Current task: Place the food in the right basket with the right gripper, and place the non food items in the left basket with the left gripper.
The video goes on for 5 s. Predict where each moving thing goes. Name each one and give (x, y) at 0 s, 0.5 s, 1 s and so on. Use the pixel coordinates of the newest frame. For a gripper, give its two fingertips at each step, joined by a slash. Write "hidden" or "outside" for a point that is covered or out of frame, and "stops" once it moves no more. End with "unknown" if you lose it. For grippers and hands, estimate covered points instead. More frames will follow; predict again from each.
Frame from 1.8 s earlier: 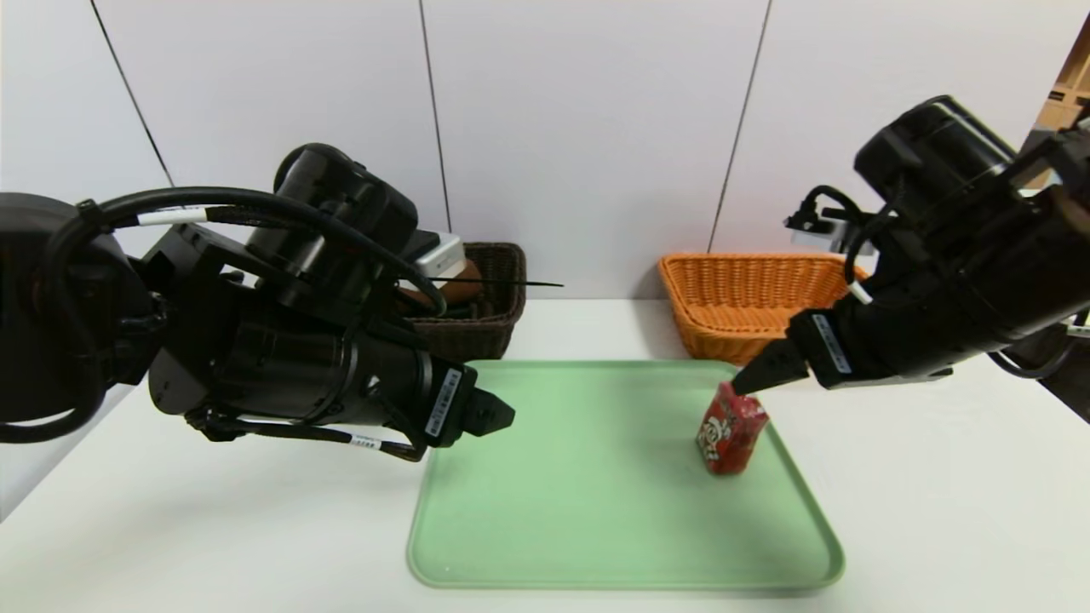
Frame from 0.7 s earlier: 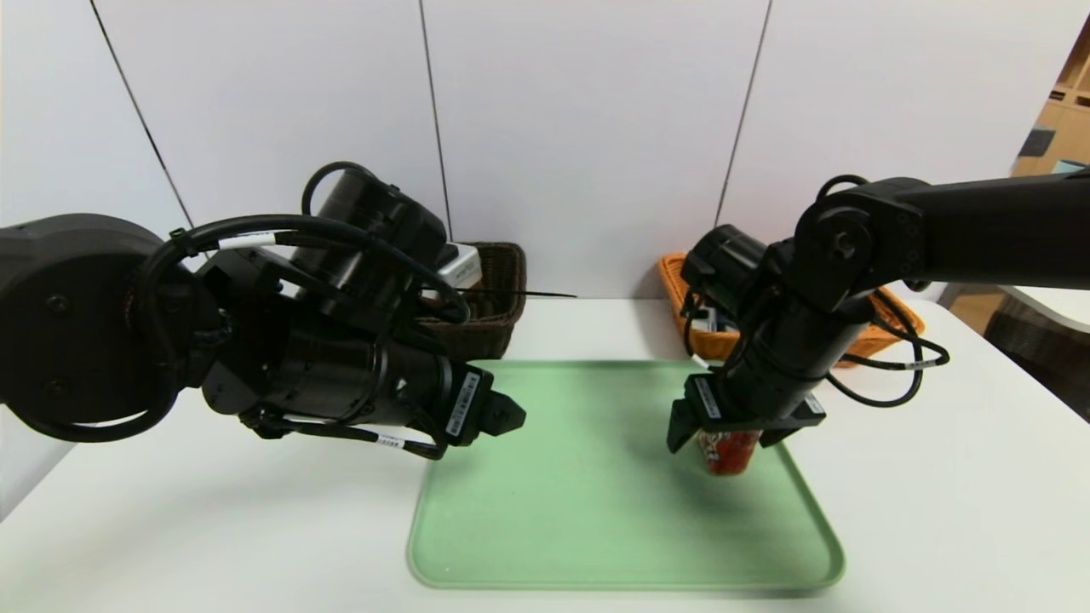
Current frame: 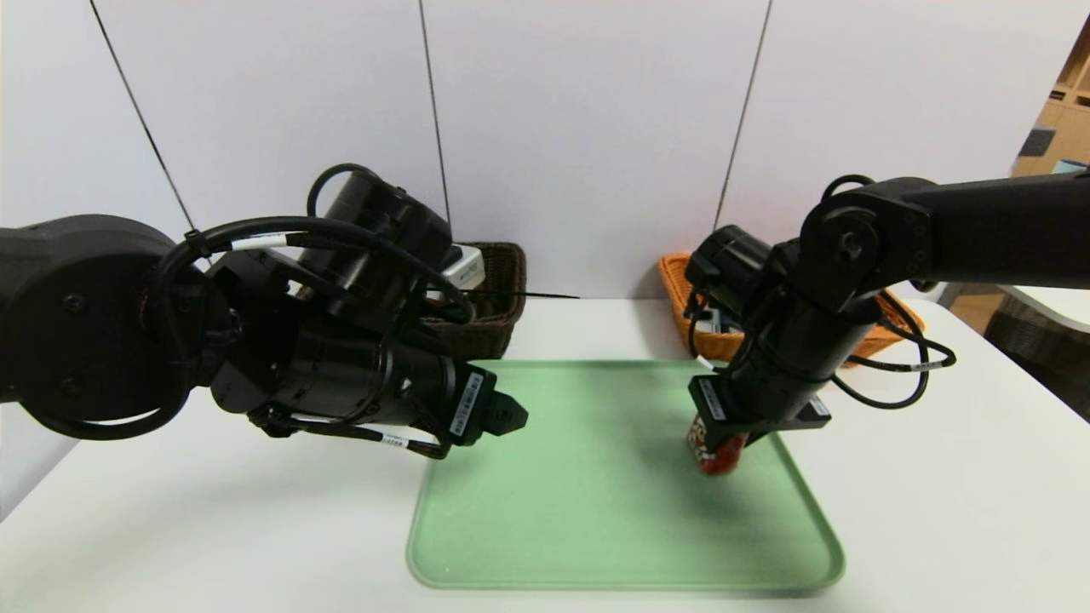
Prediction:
red drink carton: (722, 431) (727, 383) (734, 334) (757, 282) (776, 254) (785, 277) (783, 295) stops
robot's left gripper: (435, 378)/(520, 409) (435, 377)/(520, 408) (434, 374)/(520, 406) (435, 375)/(521, 406) (445, 370)/(529, 400) (448, 376)/(531, 406) (448, 377)/(532, 407) (441, 363)/(527, 393) (395, 316)/(488, 344) (261, 290)/(373, 319) (55, 318)/(196, 333)
robot's right gripper: (717, 449)/(733, 447) (718, 436)/(735, 434) (736, 338)/(753, 338) (768, 248)/(785, 251) (769, 265)/(784, 268) (779, 286)/(793, 289) (767, 288)/(812, 296) (772, 274)/(838, 286) (809, 266)/(898, 280) (863, 290)/(969, 299) (1041, 379)/outside

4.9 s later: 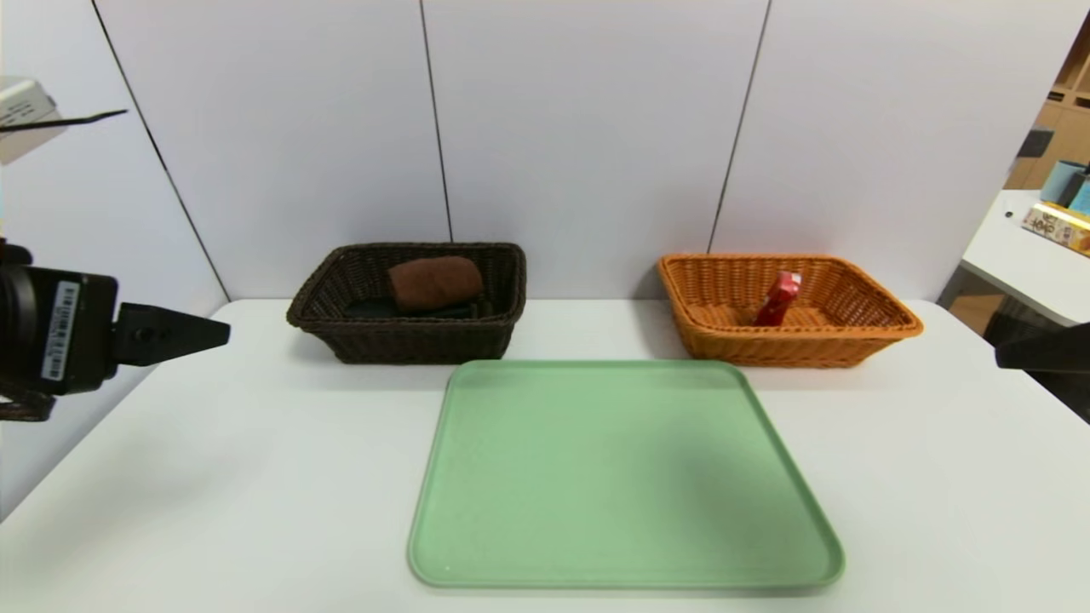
robot's left gripper: (81, 308)/(218, 324) outside/(64, 416) outside/(32, 522) outside/(55, 584) outside outside outside outside outside outside outside
robot's right gripper: (1016, 365)/outside outside outside outside outside outside outside outside outside outside outside

